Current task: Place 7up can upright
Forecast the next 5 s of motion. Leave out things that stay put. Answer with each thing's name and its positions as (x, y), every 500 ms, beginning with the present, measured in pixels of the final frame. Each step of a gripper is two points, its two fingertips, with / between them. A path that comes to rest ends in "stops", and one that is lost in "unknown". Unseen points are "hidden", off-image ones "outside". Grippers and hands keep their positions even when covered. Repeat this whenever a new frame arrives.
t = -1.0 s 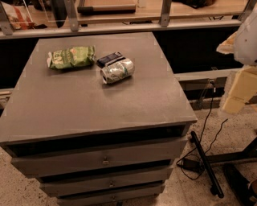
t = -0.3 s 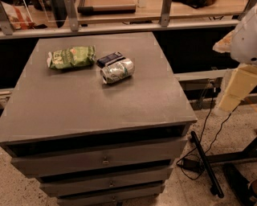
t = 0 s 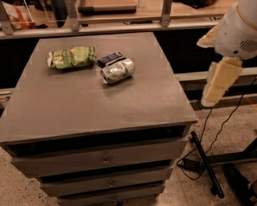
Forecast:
silver 7up can: (117, 71) (117, 71) (117, 71) (117, 71) (117, 71) (117, 71) (117, 71) (117, 71) (118, 72) (122, 71) (124, 62)
robot gripper with yellow fingers: (207, 104)/(198, 44) (187, 85)/(167, 33) (170, 76)/(145, 31) (154, 72)/(127, 32) (143, 78)/(116, 39) (134, 84)/(108, 48) (128, 87)/(102, 55) (123, 88)/(100, 60) (116, 86)/(104, 70) (119, 86)/(107, 69) (119, 76)/(107, 59)

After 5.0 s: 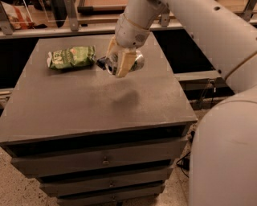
silver 7up can: (124, 62) (124, 55) (119, 53) (113, 55) (110, 61) (108, 68) (107, 72) (109, 73) (112, 73) (115, 73) (115, 73)
robot gripper with yellow fingers: (119, 76)/(107, 59) (112, 63)/(108, 46) (104, 56)/(106, 39) (97, 55)/(103, 39) (96, 60)/(103, 46) (94, 66)/(103, 53) (95, 69)/(104, 56) (98, 70)/(107, 58) (101, 70)/(111, 58) (107, 73)/(118, 57) (115, 82)/(128, 55)

